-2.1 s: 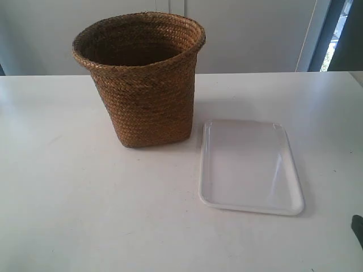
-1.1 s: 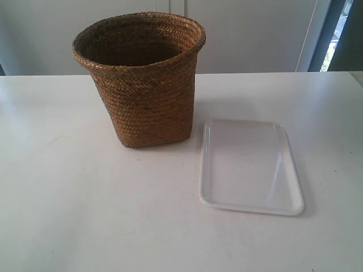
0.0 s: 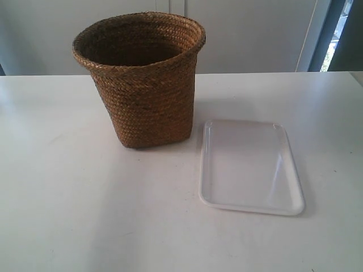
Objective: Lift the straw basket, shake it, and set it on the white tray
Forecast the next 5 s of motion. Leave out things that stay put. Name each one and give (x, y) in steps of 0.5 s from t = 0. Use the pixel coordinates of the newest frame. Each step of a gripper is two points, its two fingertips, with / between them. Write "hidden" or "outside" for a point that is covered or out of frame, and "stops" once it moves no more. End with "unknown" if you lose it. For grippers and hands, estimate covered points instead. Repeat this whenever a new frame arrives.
woven straw basket: (143, 78) (143, 78) (143, 78) (143, 78) (143, 78) (144, 79) (142, 75) (150, 67) (150, 92) (145, 97) (146, 86)
red cylinders: hidden hidden hidden hidden hidden hidden hidden hidden (168, 136) (164, 131) (163, 120)
robot's left gripper: outside (1, 24)/(3, 23) (57, 19)/(59, 19) (86, 21)/(88, 21) (67, 26)/(100, 19) (78, 58)/(109, 51) (97, 48)/(105, 46) (95, 39)/(105, 38) (96, 68)/(107, 69) (82, 65)/(94, 67) (74, 63)/(87, 65)
robot's right gripper: outside outside (233, 8)/(233, 8) (196, 30)/(205, 30) (182, 25)/(216, 27) (181, 50)/(212, 53) (182, 50)/(196, 52) (202, 44)/(219, 44) (196, 82)/(215, 78) (190, 82)/(210, 76) (199, 89)/(218, 84)

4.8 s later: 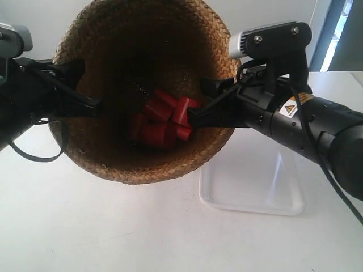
woven straw basket: (146, 88) (147, 84) (150, 88) (153, 91) (158, 93) (159, 94) (157, 98) (154, 107) (157, 105) (164, 97) (165, 90)
red cylinders: (164, 121) (162, 118) (159, 122) (157, 126) (161, 127) (161, 127) (165, 136) (164, 148) (164, 148) (170, 143) (173, 135)
robot's left gripper: (68, 55)/(80, 56) (69, 47)/(82, 48) (56, 14)/(72, 17) (89, 50)/(102, 53) outside (85, 39)/(100, 43) (82, 52)/(97, 56) (68, 50)/(85, 56) (89, 68)/(102, 72) (88, 57)/(102, 61) (85, 53)/(100, 57)
robot's right gripper: (198, 87)/(218, 82) (201, 89)/(221, 83) (219, 45)/(242, 40) (198, 89)/(217, 84) (241, 28)/(268, 21) (217, 84)/(239, 78) (212, 93)/(233, 86) (231, 62)/(258, 52) (211, 96)/(231, 88) (233, 80)/(256, 72) (232, 71)/(256, 64)

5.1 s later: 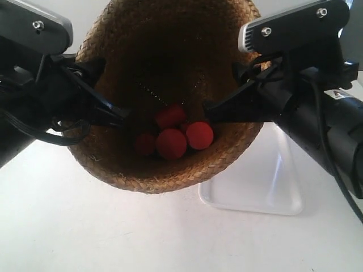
woven straw basket: (165, 88) (163, 93) (158, 99) (162, 115) (164, 101) (159, 108) (154, 115) (164, 93) (174, 116) (173, 119) (194, 107)
red cylinders: (173, 134) (172, 136) (172, 143) (181, 153) (176, 138) (179, 145) (182, 153) (178, 135) (186, 165) (185, 168) hidden
robot's left gripper: (84, 52)/(99, 56) (77, 34)/(95, 41) (77, 55)/(93, 60) (56, 51)/(76, 60) (75, 56)/(92, 61) (85, 58)/(100, 63) (70, 59)/(83, 62) (98, 74)/(111, 80) (110, 90)/(122, 95) (109, 91)/(121, 96) (120, 54)/(129, 53)
robot's right gripper: (234, 70)/(257, 62) (256, 48)/(285, 39) (225, 74)/(250, 65) (267, 56)/(300, 43) (241, 77)/(269, 66) (229, 79)/(255, 67) (230, 75)/(252, 64) (231, 84)/(254, 73) (238, 100)/(261, 90) (238, 102)/(261, 92) (249, 59)/(269, 53)

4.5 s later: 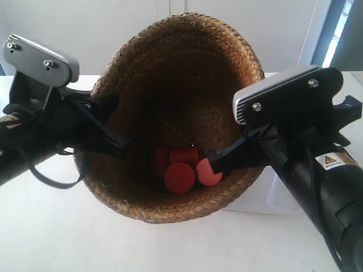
woven straw basket: (173, 119) (196, 106) (218, 92) (239, 82) (253, 80) (253, 84) (251, 90) (246, 94) (243, 95) (237, 97) (238, 92)
white tray: (249, 167) (249, 167) (249, 167) (249, 167) (249, 167) (249, 167) (249, 167) (248, 166) (244, 165) (238, 165) (238, 165)
red cylinders: (185, 168) hidden hidden (237, 139) (252, 136) (246, 143) (237, 151) (233, 153) (231, 154) (226, 154) (224, 149)
robot's left gripper: (108, 91)/(120, 95) (123, 54)/(132, 53) (159, 67)/(168, 65) (196, 59)/(205, 57) (199, 73)/(208, 72) (201, 67)/(211, 65) (201, 67)/(210, 65) (195, 72)/(204, 71) (195, 71)/(204, 70) (193, 69)/(202, 68) (193, 55)/(202, 53)
robot's right gripper: (238, 103)/(261, 93) (251, 60)/(271, 55) (277, 68)/(299, 61) (286, 65)/(306, 54) (299, 49)/(320, 38) (306, 85)/(328, 78) (308, 86)/(331, 80) (302, 97)/(324, 89) (293, 93)/(315, 86) (271, 109)/(289, 105) (273, 116)/(291, 113)

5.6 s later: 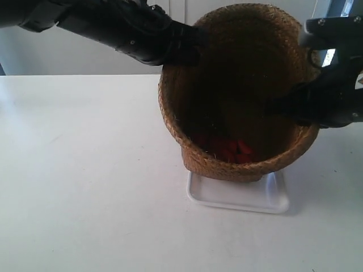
woven straw basket: (239, 92) (244, 103) (238, 108) stops
robot's left gripper: (196, 54)/(205, 51) (188, 73)/(197, 69) (179, 72)/(205, 63) (159, 13)/(194, 6) (146, 39)/(150, 39) (103, 70)/(106, 71) (75, 136)/(77, 136) (76, 147)/(78, 147) (52, 145)/(54, 145) outside outside
robot's right gripper: (277, 112)/(296, 110) (288, 109)/(306, 105) (272, 113)/(309, 105) (279, 56)/(331, 46) (300, 46)/(306, 45) (276, 98)/(276, 98) (276, 101)/(277, 101) stops

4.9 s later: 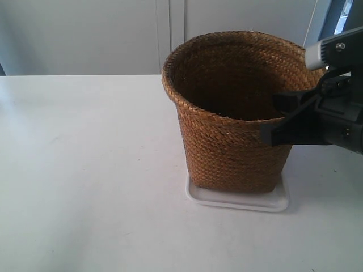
robot's right gripper: (276, 101)/(277, 101) (276, 101)/(277, 101) (276, 101)/(277, 101) (276, 101)/(277, 101) (276, 101)/(277, 101) (277, 101)/(277, 101) outside outside outside outside outside

